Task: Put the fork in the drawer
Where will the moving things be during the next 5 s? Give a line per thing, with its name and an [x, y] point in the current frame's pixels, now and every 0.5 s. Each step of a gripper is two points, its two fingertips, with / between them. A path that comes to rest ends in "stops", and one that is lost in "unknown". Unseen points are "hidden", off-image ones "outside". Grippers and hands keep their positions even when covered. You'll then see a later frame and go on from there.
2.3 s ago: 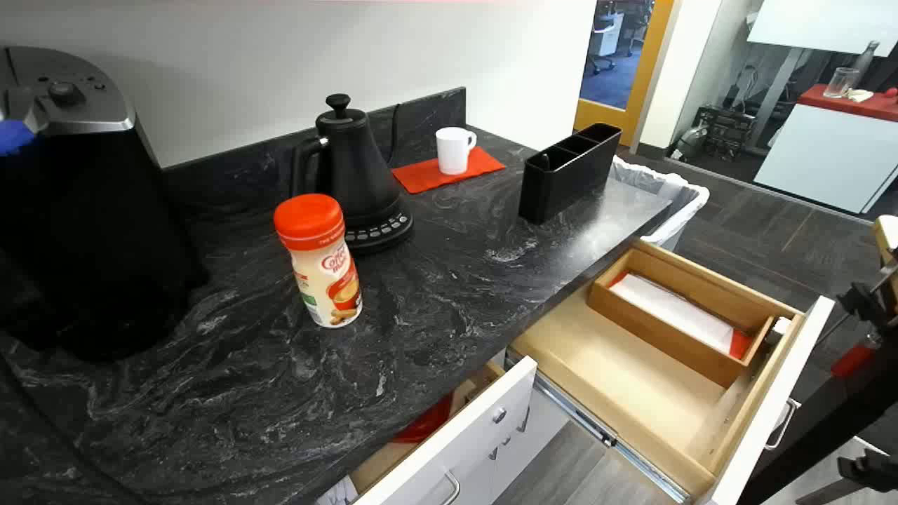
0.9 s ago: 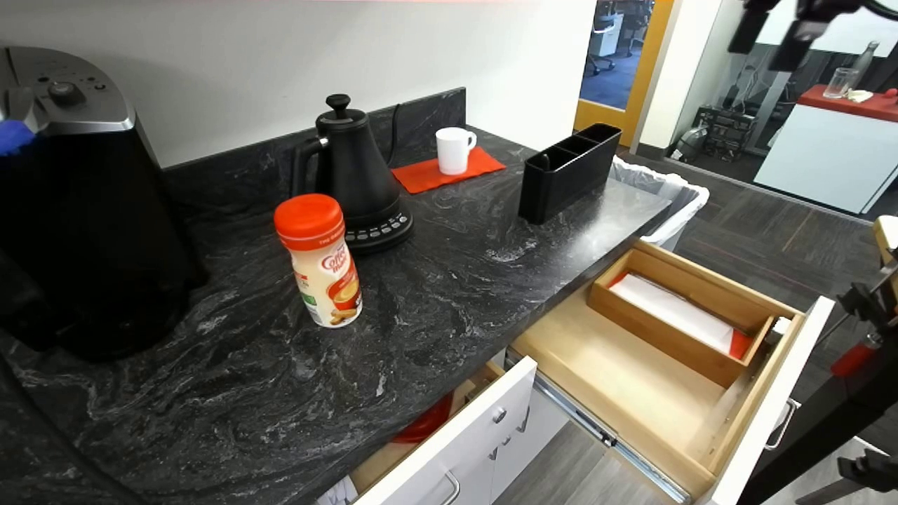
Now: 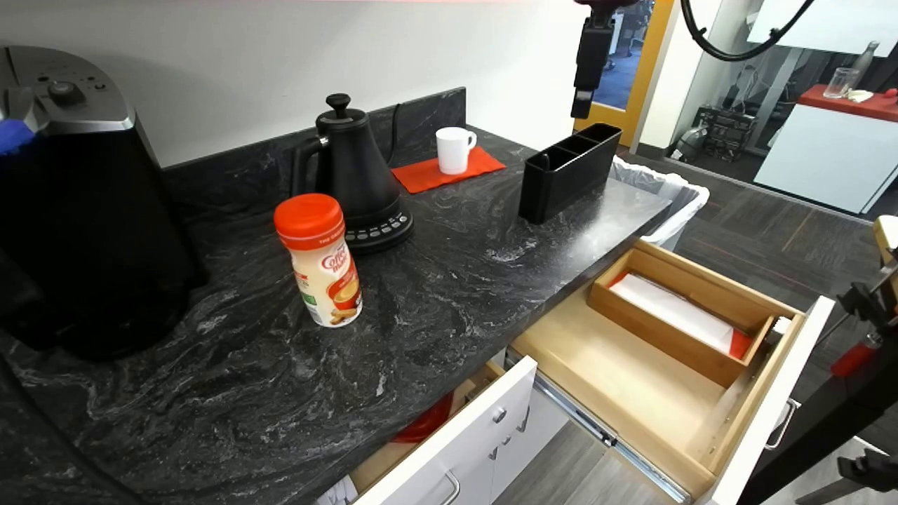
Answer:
gripper: [583, 89]/[578, 116] [576, 137]/[574, 168] [551, 131]/[548, 166] [547, 120]/[540, 162] [542, 119]/[532, 166] [558, 124]/[546, 176] [563, 119]/[549, 168] [554, 117]/[536, 161] [546, 127]/[527, 170] [544, 123]/[523, 165] [557, 125]/[535, 168]

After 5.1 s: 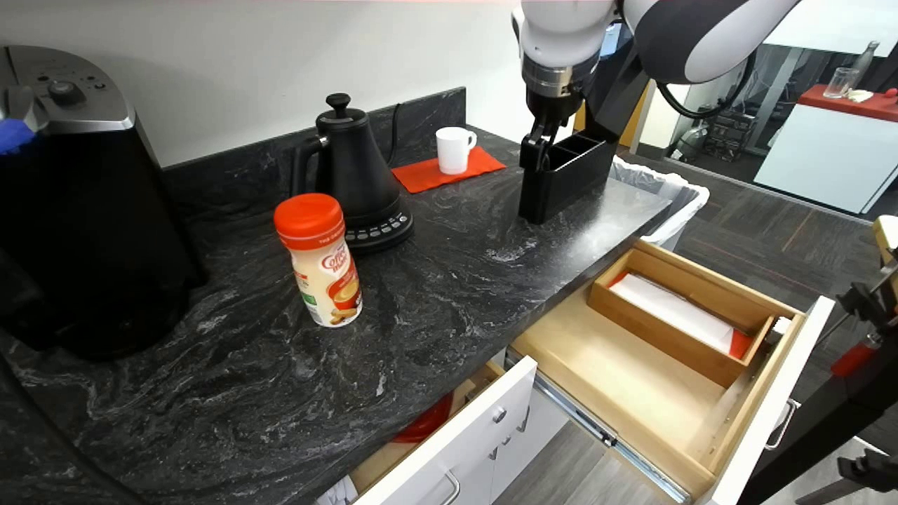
gripper: [558, 127]/[535, 169] [557, 135]/[535, 172] [551, 148]/[541, 165] [548, 152]/[547, 154] [551, 140]/[550, 143] [561, 107]/[549, 126] [574, 111]/[546, 149] [585, 113]/[551, 155] [587, 123]/[554, 164] [570, 138]/[539, 174] [561, 138]/[531, 171]

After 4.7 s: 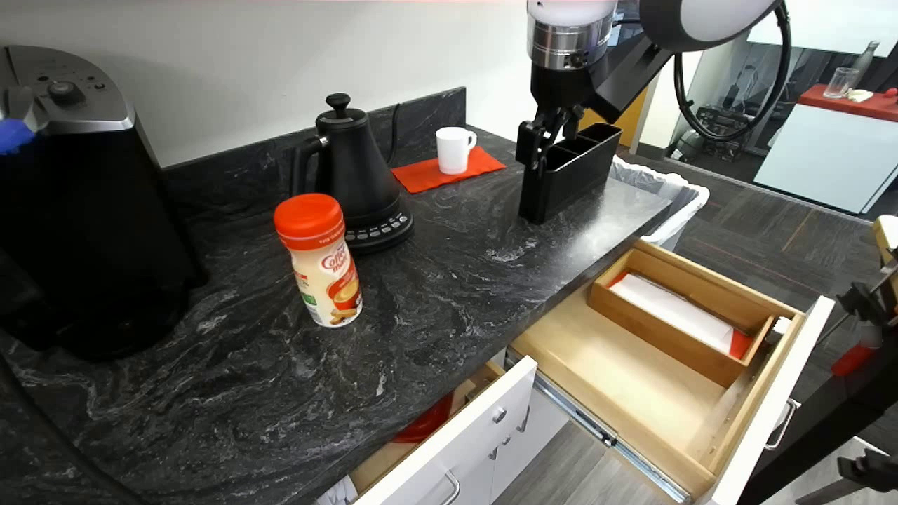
gripper: [566, 139]/[535, 173] [559, 138]/[530, 170] [550, 154]/[536, 169] [543, 156]/[540, 159] [543, 147]/[540, 150] [559, 97]/[556, 100] [582, 72]/[573, 79] [599, 103]/[579, 128] [606, 120]/[597, 160] [574, 112]/[565, 152] [567, 125]/[555, 165]

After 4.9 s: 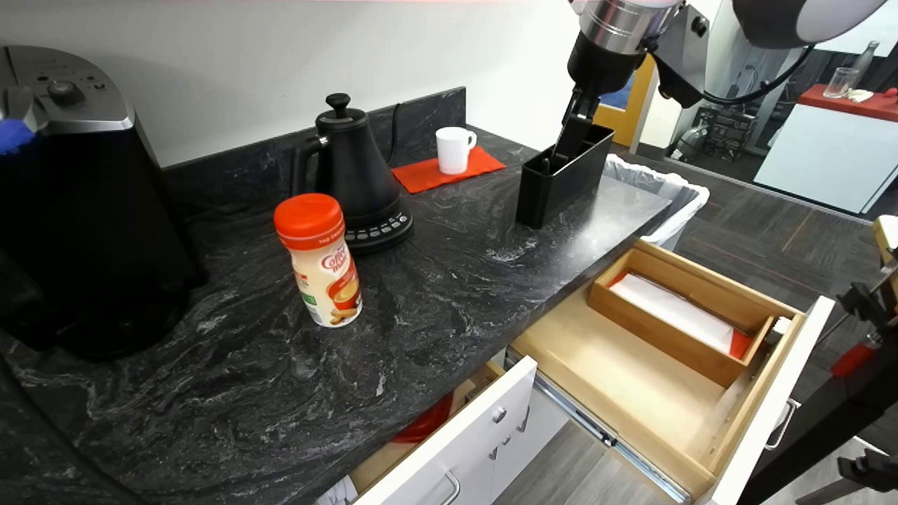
gripper: [568, 122]/[556, 163] [555, 134]/[544, 171] [549, 150]/[544, 167] [552, 154]/[551, 158] [551, 144]/[550, 148] [557, 77]/[555, 80] [575, 46]/[573, 49] [583, 92]/[567, 110] [586, 111]/[557, 143] [573, 133]/[545, 165] [557, 149]/[535, 177]

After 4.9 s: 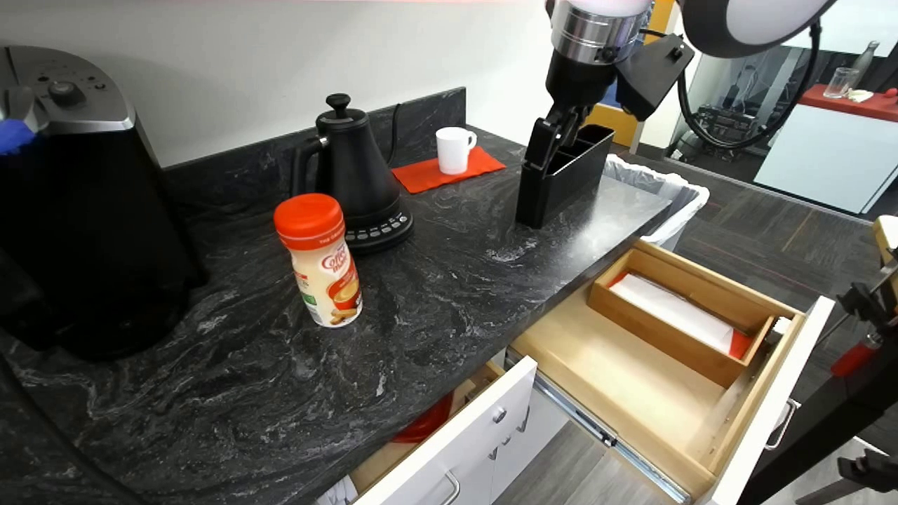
silver fork: [550, 180] [550, 180] [550, 177] [552, 141] [574, 109] [603, 95] [648, 124] [694, 161] [701, 188] [708, 212] [710, 226]
gripper: [563, 145]/[537, 176] [547, 158]/[535, 175] [543, 157]/[541, 160] [538, 104]/[535, 106] [552, 47]/[549, 50] [584, 51]/[581, 54] [624, 82]/[620, 84] [674, 119]/[670, 122] [677, 147]/[673, 149] [698, 169]/[694, 171] [691, 176]/[687, 178]

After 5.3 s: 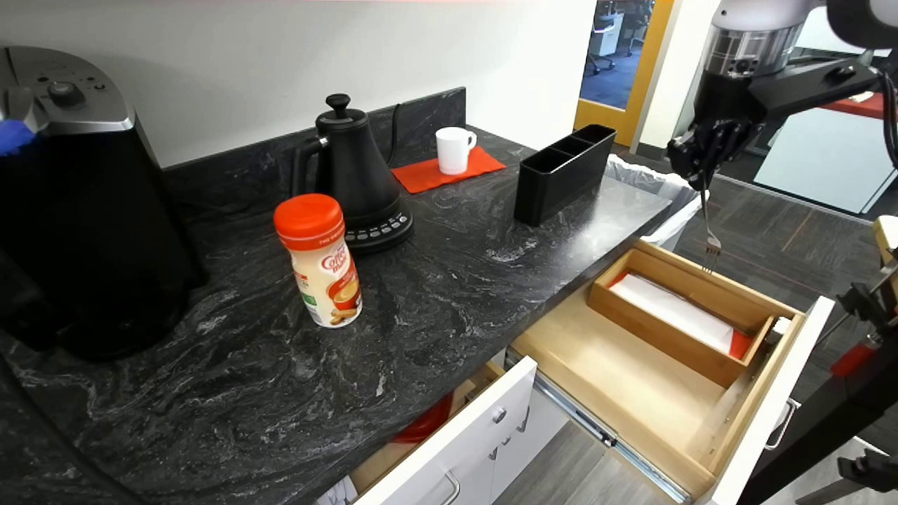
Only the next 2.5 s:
silver fork: [709, 231] [731, 258] [743, 269] [696, 289] [669, 299] [669, 299]
gripper: [697, 187]/[693, 189] [714, 219]/[710, 221] [723, 231]/[719, 232] [739, 228]/[718, 239] [750, 210]/[706, 231] [751, 204]/[703, 227]

